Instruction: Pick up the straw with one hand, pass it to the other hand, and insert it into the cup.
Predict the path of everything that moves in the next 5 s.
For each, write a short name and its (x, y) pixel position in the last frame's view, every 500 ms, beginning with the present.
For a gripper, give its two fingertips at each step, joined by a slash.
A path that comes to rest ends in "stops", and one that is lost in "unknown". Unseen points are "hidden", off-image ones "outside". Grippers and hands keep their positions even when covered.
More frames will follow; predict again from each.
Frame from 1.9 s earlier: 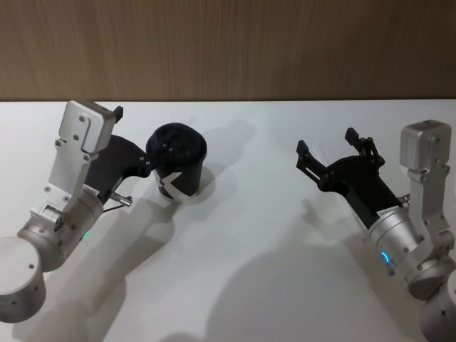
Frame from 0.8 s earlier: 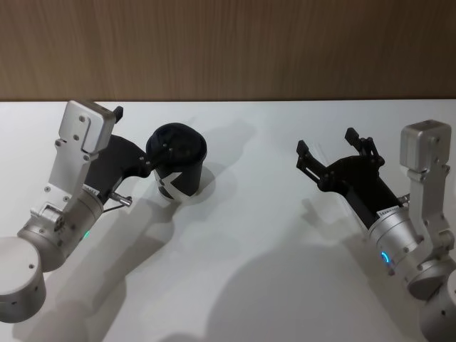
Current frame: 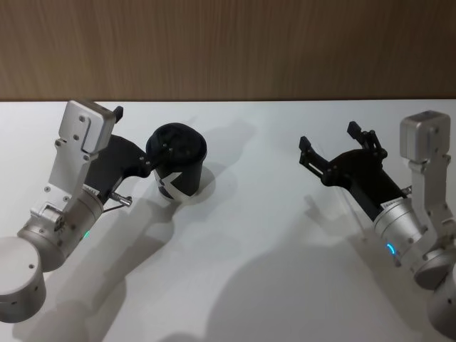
white translucent straw: (339, 191) (339, 191) (339, 191) (339, 191) (339, 191) (339, 191) (339, 191) (339, 191) (339, 191) (332, 191) (324, 191)
robot's right gripper: (304, 140)/(352, 125) (316, 146)/(362, 131) (331, 166)/(376, 154) (339, 187)/(384, 176) (339, 200)/(382, 189) (337, 210)/(378, 199) (345, 212)/(374, 205) (347, 215)/(372, 209) (338, 218)/(358, 212) (328, 219)/(343, 214) (331, 218)/(339, 216)

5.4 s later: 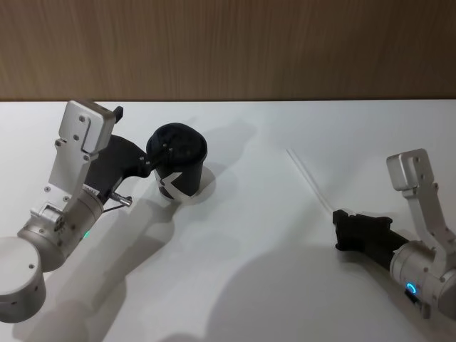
white translucent straw: (318, 191) (320, 158) (320, 121) (299, 63) (273, 38) (232, 42) (193, 48) (166, 60) (155, 62) (151, 62) (150, 62)
robot's left gripper: (121, 109)/(168, 134) (121, 109)/(168, 134) (121, 109)/(168, 134) (121, 109)/(168, 134) (121, 109)/(168, 134) (121, 109)/(168, 134) (121, 109)/(168, 134) (120, 104)/(169, 128) (119, 83)/(170, 107) (97, 81)/(149, 105) (81, 82)/(130, 107)
robot's right gripper: (337, 216)/(339, 216) (342, 197)/(343, 196) (339, 154)/(340, 153) (319, 103)/(320, 103) (288, 68)/(290, 67) (248, 51)/(249, 51) (204, 65)/(205, 64) (184, 80)/(185, 79) (179, 85)/(180, 84) stops

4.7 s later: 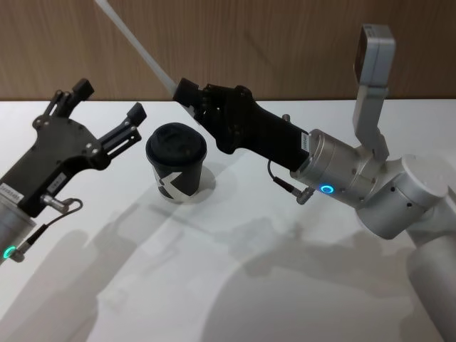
robot's left gripper: (87, 82)/(139, 107) (80, 80)/(127, 106) (82, 72)/(119, 94) (86, 59)/(112, 78) (104, 48)/(127, 69) (120, 37)/(143, 58) (130, 26)/(152, 45) (135, 17)/(155, 35) (135, 11)/(153, 27) (142, 15)/(150, 22) (142, 22)/(144, 24)

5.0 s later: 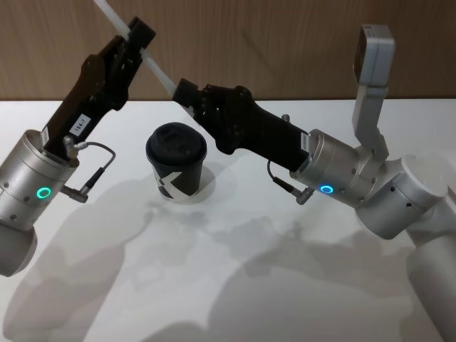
white translucent straw: (150, 62) (147, 62) (148, 62) (149, 65) (150, 67) (148, 68) (146, 70) (148, 71) (156, 74) (165, 76) (169, 80)
robot's left gripper: (142, 22)/(144, 24) (142, 25)/(142, 25) (143, 25)/(144, 26) (146, 30)/(147, 31) (157, 41)/(159, 42) (159, 53)/(160, 53) (156, 62)/(157, 63) (158, 65)/(159, 66) (167, 68)/(169, 69) (176, 74)/(177, 75) (181, 78)/(182, 79)
robot's right gripper: (177, 87)/(177, 86) (173, 89)/(176, 82) (165, 96)/(177, 72) (164, 105)/(182, 67) stops

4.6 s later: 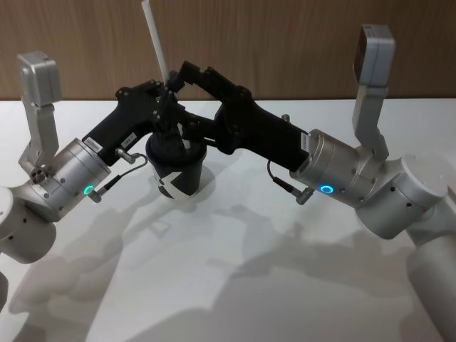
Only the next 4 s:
white translucent straw: (167, 77) (169, 81) (172, 84) (177, 92) (184, 108) (191, 123) (192, 126) stops
robot's left gripper: (177, 75)/(178, 76) (182, 79)/(183, 80) (184, 82)/(185, 83) (182, 83)/(189, 87) (170, 77)/(195, 91) (153, 82)/(192, 103) (143, 95)/(181, 117) (144, 107)/(179, 133) (145, 113)/(179, 140)
robot's right gripper: (163, 105)/(182, 67) (164, 105)/(182, 67) (163, 105)/(182, 67) (163, 105)/(182, 67) (163, 106)/(182, 68) (167, 116)/(193, 77) (207, 123)/(239, 89) (241, 133)/(278, 99) (252, 137)/(290, 103)

